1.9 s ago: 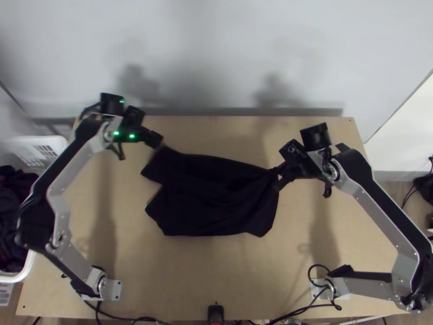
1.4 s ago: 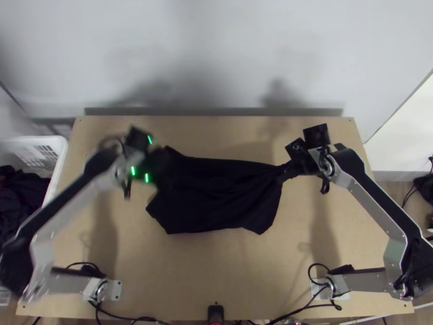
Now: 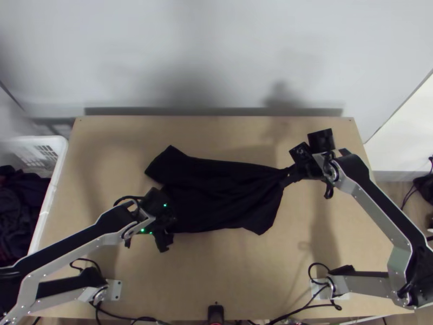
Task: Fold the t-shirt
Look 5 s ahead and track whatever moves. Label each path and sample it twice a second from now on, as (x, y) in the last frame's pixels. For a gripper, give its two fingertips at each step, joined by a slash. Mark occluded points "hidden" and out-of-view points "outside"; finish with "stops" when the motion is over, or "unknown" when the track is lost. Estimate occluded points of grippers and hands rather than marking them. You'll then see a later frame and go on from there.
black t-shirt: (212, 192) (211, 200) (209, 207) (206, 196) (201, 158) (199, 154) (200, 173) (218, 165) (223, 173) (228, 181) (233, 189)
robot's left gripper: (165, 215)/(172, 236) (166, 218)/(166, 218) (142, 212)/(142, 212) (129, 167)/(129, 167) (109, 129)/(109, 129) (87, 142)/(87, 142) (103, 152)/(103, 152) (149, 137)/(157, 143) (144, 163)/(158, 178) (135, 149)/(151, 162) (161, 150)/(175, 161)
robot's right gripper: (287, 170)/(287, 170) (287, 170)/(287, 170) (285, 190)/(285, 190) (294, 186)/(294, 186) (314, 158)/(314, 158) (325, 144)/(325, 144) (308, 165)/(308, 165) (300, 170)/(300, 170) (296, 185)/(296, 185) (312, 226)/(312, 226) (304, 224)/(304, 224)

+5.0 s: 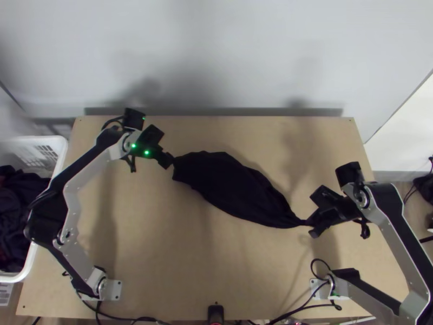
black t-shirt: (233, 189) (233, 188) (232, 188) (216, 176) (191, 156) (195, 178) (199, 201) (203, 223) stops
robot's left gripper: (161, 150)/(175, 161) (169, 154)/(181, 166) (181, 175)/(182, 176) (159, 158)/(159, 159) (107, 142)/(108, 142) (76, 169)/(77, 169) (83, 175)/(83, 175) (132, 222)/(133, 222) (139, 236)/(139, 236) stops
robot's right gripper: (304, 224)/(304, 224) (302, 219)/(302, 219) (302, 217)/(302, 217) (304, 206)/(304, 206) (312, 180)/(312, 180) (325, 185)/(325, 185) (318, 194)/(318, 194) (289, 240)/(296, 231) (282, 225)/(296, 211) (241, 214)/(251, 197) (220, 218)/(228, 202)

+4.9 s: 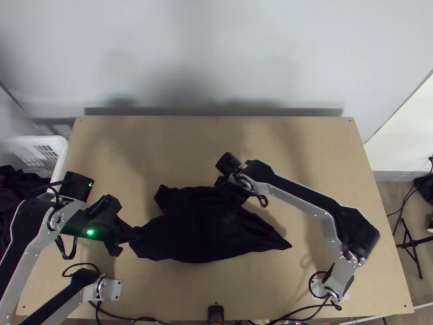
black t-shirt: (205, 226) (202, 226) (208, 213) (214, 199) (211, 226) (230, 242) (230, 242) (230, 242) (229, 241) (229, 236) (221, 206)
robot's left gripper: (139, 237)/(140, 238) (138, 242)/(138, 242) (135, 243)/(136, 243) (120, 227)/(120, 227) (119, 233)/(120, 234) (104, 210)/(119, 222) (152, 205)/(162, 220) (202, 203)/(210, 219) (220, 215)/(227, 232) (223, 220)/(223, 220) (184, 167)/(184, 167)
robot's right gripper: (222, 217)/(230, 201) (216, 214)/(221, 204) (220, 186)/(220, 185) (273, 154)/(274, 153) (277, 229)/(278, 228) (286, 261)/(286, 260) (285, 261)/(285, 260) (281, 254)/(281, 253) (280, 250)/(280, 249) (281, 241)/(281, 240) (285, 206)/(286, 205)

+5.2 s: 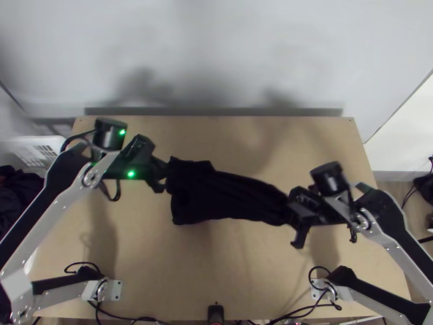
black t-shirt: (218, 194) (200, 197) (187, 199) (193, 198) (199, 198) (206, 199) (206, 196) (204, 191) (199, 191) (200, 193) (202, 195)
robot's left gripper: (172, 168)/(172, 168) (166, 173)/(166, 173) (177, 174)/(177, 174) (184, 170)/(184, 170) (193, 174)/(193, 174) (196, 176)/(196, 176) (196, 170)/(196, 170) (196, 163)/(196, 163) (188, 174)/(188, 174) (174, 183)/(179, 193) (167, 197)/(177, 217)
robot's right gripper: (279, 220)/(280, 217) (270, 239)/(278, 219) (251, 210)/(263, 190) (234, 191)/(247, 171) (216, 166)/(230, 145) (213, 167)/(225, 146) (211, 175)/(220, 158) (213, 172)/(213, 172) (227, 150)/(227, 150) (244, 145)/(244, 145) (264, 147)/(264, 147)

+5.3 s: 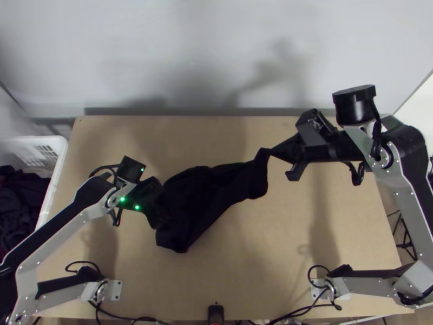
black t-shirt: (204, 196) (201, 194) (200, 196) (200, 204) (200, 213) (201, 213) (203, 213) (204, 214) (202, 213) stops
robot's left gripper: (160, 200)/(170, 219) (153, 202)/(153, 202) (114, 188)/(114, 188) (94, 188)/(94, 188) (122, 215)/(122, 215) (126, 209)/(126, 209) (136, 210)/(136, 210) (139, 204)/(139, 204) (133, 199)/(133, 199) (117, 206)/(117, 206) (108, 206)/(108, 206)
robot's right gripper: (268, 152)/(268, 152) (274, 157)/(274, 157) (306, 153)/(306, 153) (313, 168)/(313, 168) (301, 196)/(312, 189) (250, 209)/(257, 196) (211, 216)/(216, 202) (181, 218)/(185, 204) (178, 210)/(178, 210) (208, 190)/(208, 189) (252, 206)/(253, 204)

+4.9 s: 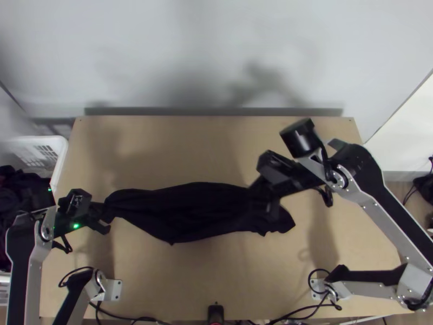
black t-shirt: (201, 211) (196, 217) (189, 213) stops
robot's left gripper: (107, 207)/(107, 207) (126, 209)/(126, 209) (105, 193)/(107, 194) (93, 198)/(114, 211) (125, 212)/(141, 230) (135, 216)/(149, 235) (143, 222)/(155, 243) (157, 219)/(166, 243) (169, 227)/(175, 252) (174, 232)/(178, 256) (174, 222)/(179, 245)
robot's right gripper: (245, 199)/(245, 198) (249, 224)/(254, 211) (241, 232)/(247, 217) (252, 230)/(258, 217) (254, 221)/(261, 207) (249, 202)/(256, 190) (241, 200)/(248, 188) (239, 201)/(246, 190) (239, 203)/(246, 191) (237, 202)/(244, 190) (236, 201)/(242, 192)

